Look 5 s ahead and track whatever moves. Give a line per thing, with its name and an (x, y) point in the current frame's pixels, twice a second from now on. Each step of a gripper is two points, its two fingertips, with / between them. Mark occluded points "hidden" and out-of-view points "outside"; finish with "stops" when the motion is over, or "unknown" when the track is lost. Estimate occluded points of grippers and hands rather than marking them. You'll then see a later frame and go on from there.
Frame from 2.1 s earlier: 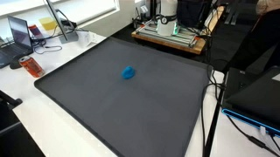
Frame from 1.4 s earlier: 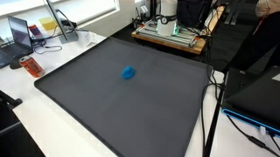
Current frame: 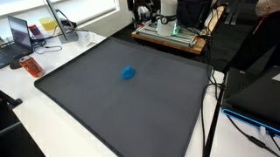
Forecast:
gripper: (137, 20)/(152, 22) (134, 39)/(145, 43) (131, 50)/(138, 54) (131, 51)/(138, 55) (131, 60)/(136, 66) (128, 65)/(133, 72) (126, 67)/(130, 71) (128, 69)/(132, 71) (129, 71)/(131, 72) stops

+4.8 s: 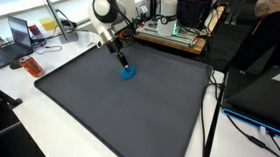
gripper: (129, 71)/(129, 72) (129, 72)/(129, 72) (129, 72)/(130, 72) (128, 68)/(131, 71) (125, 59)/(130, 66) (124, 48)/(131, 57) (128, 40)/(136, 50) (128, 35)/(135, 50) (125, 44)/(135, 61) (109, 56)/(122, 72) (103, 63)/(115, 75)

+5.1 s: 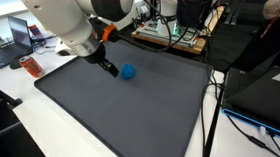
gripper: (102, 65)/(115, 75) (106, 69)/(116, 74) (108, 68)/(116, 71) (110, 70)/(116, 70) (113, 71)/(117, 69) (118, 69)/(121, 64) (120, 67)/(123, 61) (119, 64)/(121, 56) (121, 63)/(123, 56) (125, 61)/(128, 56) (125, 57)/(129, 54)

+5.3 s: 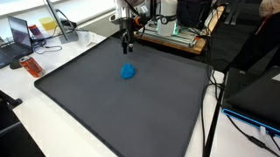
gripper: (126, 54)/(131, 52) (130, 50)/(136, 51) (134, 46)/(140, 49) (136, 47)/(142, 53) (136, 47)/(143, 54) (134, 47)/(142, 54) (125, 50)/(135, 57) (126, 56)/(137, 62) (123, 56)/(135, 62) (118, 55)/(132, 61) (118, 58)/(132, 64)

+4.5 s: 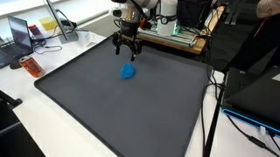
gripper: (118, 55)/(132, 61) (118, 58)/(132, 64) (119, 62)/(133, 68) (119, 66)/(134, 70) (119, 69)/(134, 72) (122, 71)/(137, 73) (124, 72)/(133, 74) (127, 73)/(130, 73) (124, 71)/(133, 73) (123, 66)/(138, 68) (123, 57)/(136, 62)

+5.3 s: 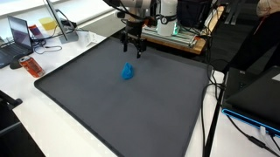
gripper: (126, 52)/(138, 58) (135, 44)/(146, 51) (142, 39)/(152, 47) (140, 39)/(147, 50) (135, 46)/(140, 58) (131, 53)/(133, 65) (130, 54)/(133, 66) (121, 53)/(125, 64) (110, 51)/(118, 61) (108, 52)/(120, 59) (109, 58)/(123, 62)

